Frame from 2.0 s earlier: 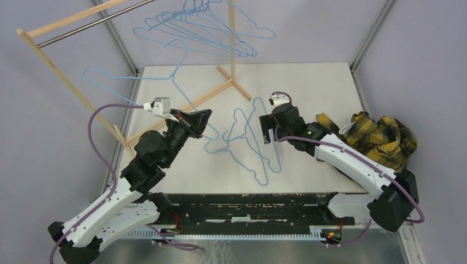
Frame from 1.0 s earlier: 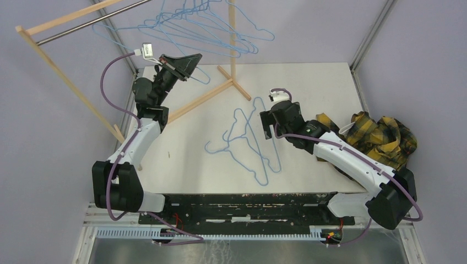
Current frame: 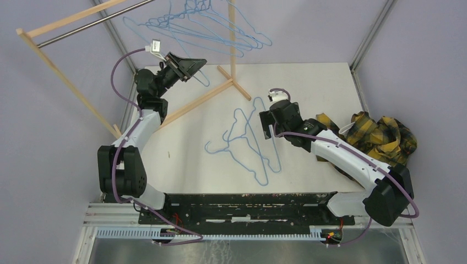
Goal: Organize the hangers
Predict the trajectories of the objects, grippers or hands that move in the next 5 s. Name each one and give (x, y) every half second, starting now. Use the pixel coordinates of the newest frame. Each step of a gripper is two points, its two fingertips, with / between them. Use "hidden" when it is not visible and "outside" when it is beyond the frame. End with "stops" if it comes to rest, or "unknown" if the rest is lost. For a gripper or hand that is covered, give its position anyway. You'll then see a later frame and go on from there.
light blue wire hanger: (166, 43) (182, 38) (185, 36) (178, 44) (177, 45) (178, 46) (177, 45) (177, 45) (171, 44) (177, 45) (175, 44)
light blue wire hanger: (242, 148) (242, 148) (242, 148) (242, 148) (242, 148) (244, 147) (232, 133) (222, 132) (218, 132) (222, 136) (189, 136)
robot's left gripper: (205, 61)/(206, 60) (199, 63)/(204, 59) (187, 91)/(198, 88) (187, 120)/(199, 116) (188, 128)/(200, 124) (189, 132)/(201, 129) (195, 142)/(205, 139) (205, 148)/(216, 146) (210, 149)/(224, 147) (216, 147)/(216, 147) (181, 148)/(181, 148)
robot's right gripper: (268, 128)/(289, 122) (262, 133)/(282, 125) (245, 151)/(259, 143) (230, 161)/(239, 154) (227, 156)/(235, 151) (233, 151)/(233, 151) (225, 125)/(225, 125) (217, 124)/(217, 124) (214, 121)/(214, 121) (211, 126)/(211, 126) (232, 125)/(249, 124)

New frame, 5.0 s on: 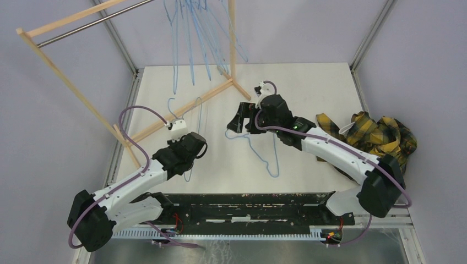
light blue wire hanger: (189, 136) (169, 96) (149, 57) (141, 41) (146, 38) (151, 39) (149, 47) (154, 53) stops
robot's left gripper: (183, 148)/(183, 148) (167, 127)/(167, 127) (158, 95)/(158, 95) (151, 75)/(151, 75) (151, 67)/(151, 67) (160, 77)/(168, 75) (148, 79)/(173, 73) (136, 97)/(162, 90) (151, 119)/(174, 113) (160, 128)/(181, 123) (173, 136)/(192, 133)
robot's right gripper: (229, 126)/(245, 126) (248, 132)/(266, 131) (253, 130)/(272, 129) (256, 129)/(274, 129) (256, 129)/(274, 128) (258, 131)/(276, 131) (259, 136)/(277, 134) (247, 149)/(263, 143) (245, 147)/(258, 141) (248, 140)/(248, 140) (246, 136)/(246, 136)

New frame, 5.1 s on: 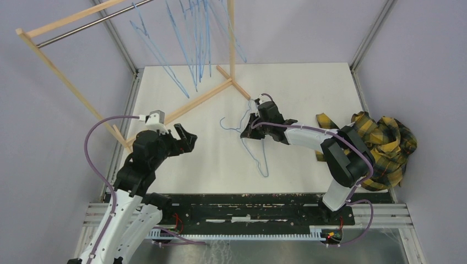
light blue wire hanger: (250, 136) (235, 130) (221, 125) (216, 126) (199, 126) (159, 105) (134, 68) (123, 46) (122, 45) (127, 55) (134, 61)
robot's left gripper: (178, 139)/(196, 136) (196, 147)/(212, 145) (211, 151)/(229, 152) (214, 148)/(229, 148) (206, 148)/(206, 148) (175, 138)/(175, 138) (143, 97)/(143, 97) (142, 77)/(142, 77) (140, 83)/(145, 80) (142, 103)/(164, 94) (157, 138)/(177, 131)
robot's right gripper: (242, 135)/(242, 135) (230, 126)/(230, 126) (217, 118)/(217, 118) (215, 120)/(215, 120) (221, 124)/(234, 131) (253, 133)/(272, 131) (264, 138)/(284, 134) (267, 136)/(287, 132) (268, 139)/(288, 135) (267, 140)/(286, 137) (269, 142)/(289, 139)

